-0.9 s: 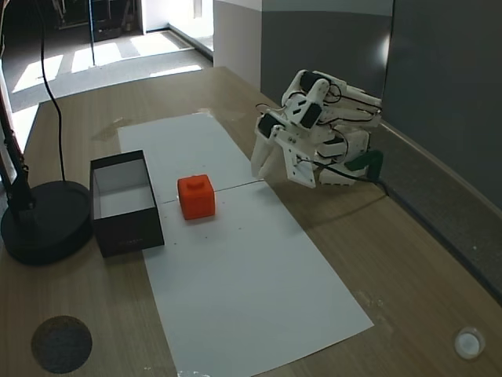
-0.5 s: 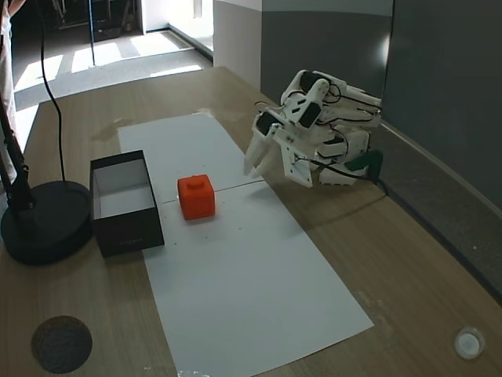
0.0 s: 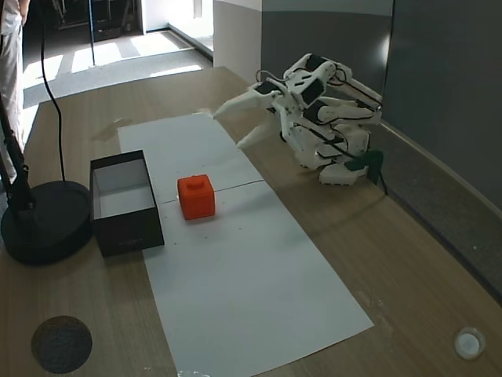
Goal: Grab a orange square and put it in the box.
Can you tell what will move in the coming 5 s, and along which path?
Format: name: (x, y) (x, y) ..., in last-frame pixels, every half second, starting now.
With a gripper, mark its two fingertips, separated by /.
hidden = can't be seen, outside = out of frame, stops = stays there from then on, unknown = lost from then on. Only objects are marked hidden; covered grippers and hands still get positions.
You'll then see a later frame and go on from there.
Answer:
orange cube: (196, 197) (196, 197) (180, 152) (164, 107) (143, 99) (128, 146) (131, 192) (130, 193) stops
white robot gripper: (213, 117)/(238, 146) (193, 130)/(235, 142) (173, 107)/(210, 117) (154, 83)/(185, 92) (130, 89)/(157, 96) (109, 131)/(139, 139) (102, 163)/(144, 176) (158, 129)/(186, 139) (214, 95)/(227, 103) (258, 76)/(260, 82) (256, 121)/(259, 125)

